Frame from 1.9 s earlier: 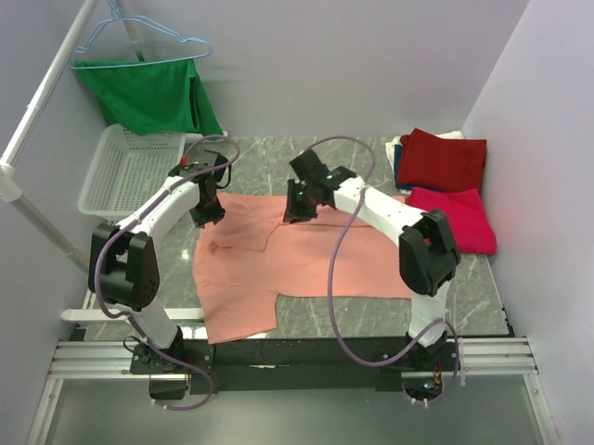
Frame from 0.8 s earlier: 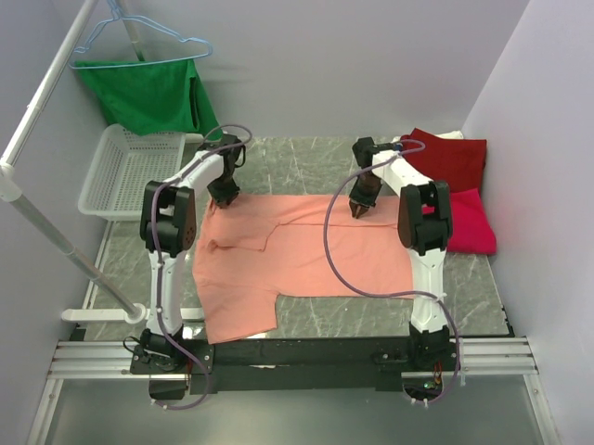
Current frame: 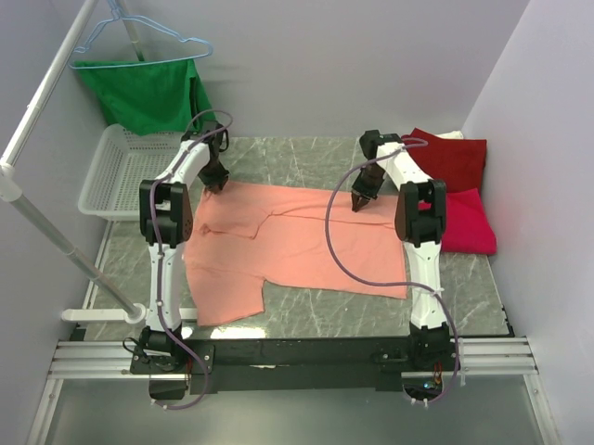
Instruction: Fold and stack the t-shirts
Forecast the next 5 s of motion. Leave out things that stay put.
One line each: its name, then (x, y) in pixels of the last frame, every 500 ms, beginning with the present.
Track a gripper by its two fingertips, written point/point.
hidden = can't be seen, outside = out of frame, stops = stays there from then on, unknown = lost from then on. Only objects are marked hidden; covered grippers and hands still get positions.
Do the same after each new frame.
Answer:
robot's left gripper: (214, 192)/(220, 189) (201, 188)/(206, 185) (199, 179)/(204, 175) (216, 171)/(223, 167) (226, 180)/(231, 177) (218, 180)/(218, 180) (202, 176)/(202, 176) (215, 176)/(220, 174) (218, 177)/(224, 174) (217, 181)/(220, 179) (198, 183)/(201, 182)
robot's right gripper: (355, 211)/(356, 211) (361, 217)/(361, 217) (369, 220)/(369, 220) stops

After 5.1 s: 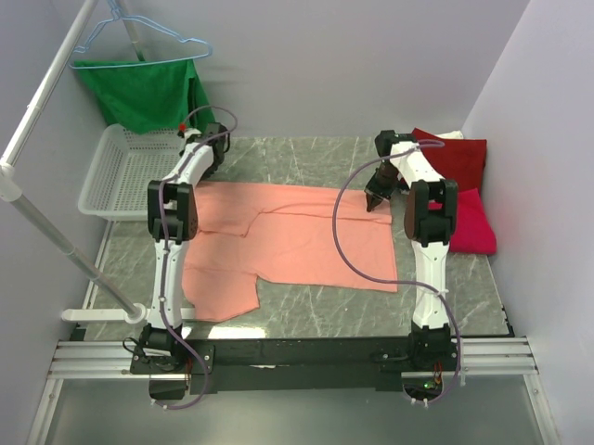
salmon pink t-shirt: (279, 243) (277, 241) (278, 242) (281, 239) (290, 227) stops
robot's left gripper: (188, 184)/(191, 183) (191, 174)/(196, 172) (210, 180)/(215, 179) (220, 195)/(225, 194) (235, 182)/(240, 180) (227, 172)/(233, 169) (222, 213)/(228, 211) (221, 216)/(227, 214) (210, 204)/(216, 201) (203, 206)/(208, 203) (202, 205)/(207, 203)
robot's right gripper: (370, 211)/(370, 211) (374, 215)/(374, 215) (377, 223)/(377, 223) (377, 216)/(377, 216) (389, 205)/(389, 205) (387, 183)/(388, 183) (332, 197)/(336, 198) (277, 200)/(280, 201) (255, 211)/(259, 212) (252, 212)/(257, 213) (256, 216)/(259, 217)

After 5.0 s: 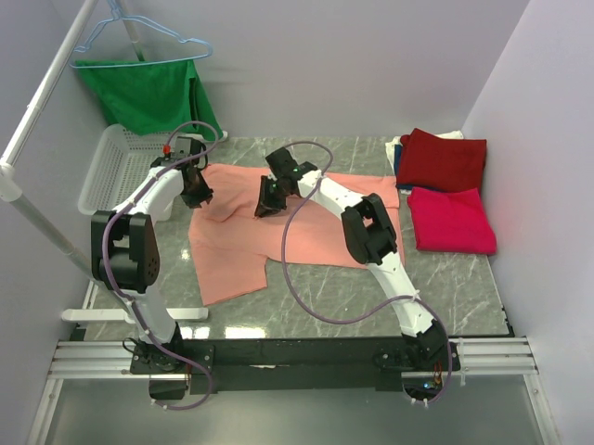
robot's left gripper: (202, 205)/(207, 203) (200, 205)/(206, 202) (199, 206)/(205, 204) (207, 209)/(212, 206) (215, 212)/(220, 210) (219, 202)/(220, 201) (209, 200)/(214, 197) (210, 225)/(215, 222) (213, 219)/(219, 215) (217, 216)/(220, 214) (216, 214)/(216, 214)
robot's right gripper: (256, 216)/(259, 217) (262, 220)/(262, 220) (260, 219)/(260, 219) (258, 212)/(258, 212) (260, 212)/(260, 212) (272, 212)/(272, 212) (278, 221)/(281, 222) (285, 224)/(288, 225) stops

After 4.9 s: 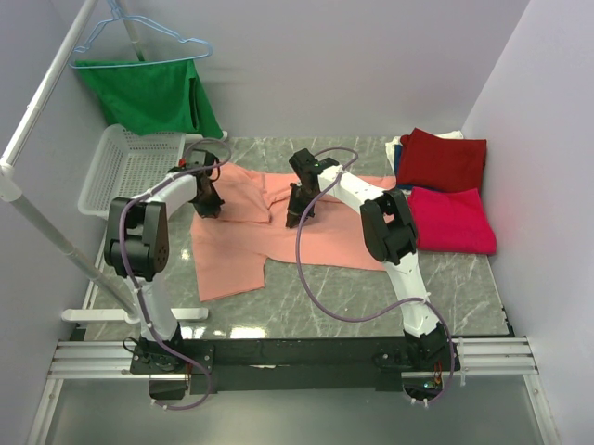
robot's left gripper: (217, 216)/(217, 216) (214, 225)/(218, 223) (208, 235)/(215, 232) (217, 227)/(224, 223) (202, 247)/(209, 244) (200, 259)/(207, 256) (194, 250)/(203, 246) (198, 274)/(207, 268) (211, 265)/(219, 259) (219, 260)/(227, 256) (224, 245)/(232, 242)
robot's right gripper: (288, 225)/(290, 226) (289, 227)/(290, 227) (288, 225)/(291, 226) (279, 210)/(282, 211) (328, 233)/(332, 233) (341, 256)/(345, 257) (348, 258)/(352, 258) (349, 247)/(354, 248) (352, 255)/(366, 258) (348, 253)/(362, 256) (346, 238)/(358, 241)

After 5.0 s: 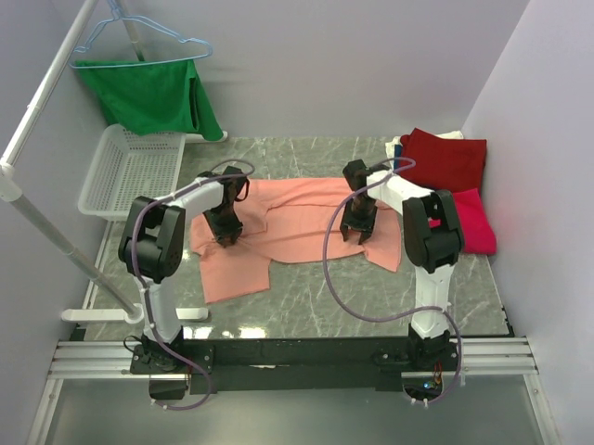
salmon pink t-shirt: (286, 228) (284, 217) (283, 215) (284, 220) stops
robot's left gripper: (224, 246)/(232, 243) (222, 229)/(230, 225) (219, 233)/(226, 229) (214, 246)/(222, 243) (206, 249)/(215, 245) (198, 286)/(207, 281) (201, 297)/(209, 291) (205, 297)/(210, 294) (209, 294)/(209, 294) (207, 273)/(207, 273) (198, 273)/(198, 273)
robot's right gripper: (346, 240)/(359, 243) (341, 227)/(354, 230) (345, 231)/(356, 235) (343, 245)/(354, 248) (347, 255)/(358, 257) (349, 257)/(360, 260) (350, 259)/(360, 262) (350, 259)/(360, 261) (351, 258)/(362, 261) (362, 259)/(374, 263) (394, 271)/(406, 277)

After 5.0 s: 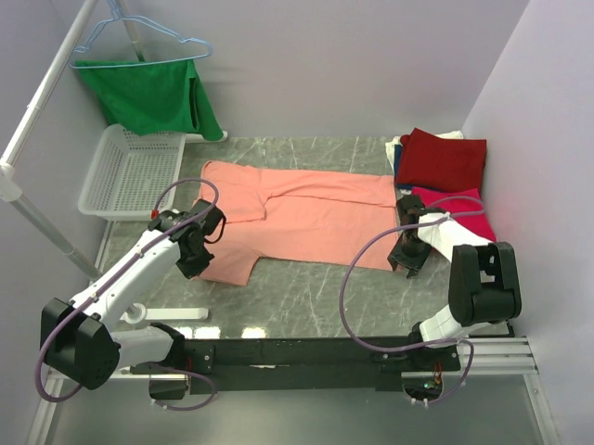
salmon pink t-shirt: (287, 219) (287, 219) (287, 219) (290, 231) (291, 230) (290, 217) (288, 212) stops
robot's left gripper: (197, 273)/(197, 273) (197, 273)/(197, 273) (197, 272)/(197, 272) (193, 280)/(193, 280) (192, 256)/(192, 256) (193, 217)/(193, 217) (199, 183)/(199, 183) (202, 181)/(202, 181) (205, 179)/(205, 179) (194, 186)/(217, 176) (192, 227)/(216, 217)
robot's right gripper: (396, 269)/(408, 276) (395, 265)/(405, 271) (396, 267)/(396, 267) (397, 283)/(397, 283) (397, 273)/(397, 273) (403, 250)/(403, 250) (397, 229)/(397, 229) (391, 213)/(391, 214) (390, 196)/(394, 200) (365, 203)/(369, 207) (354, 226)/(358, 229)

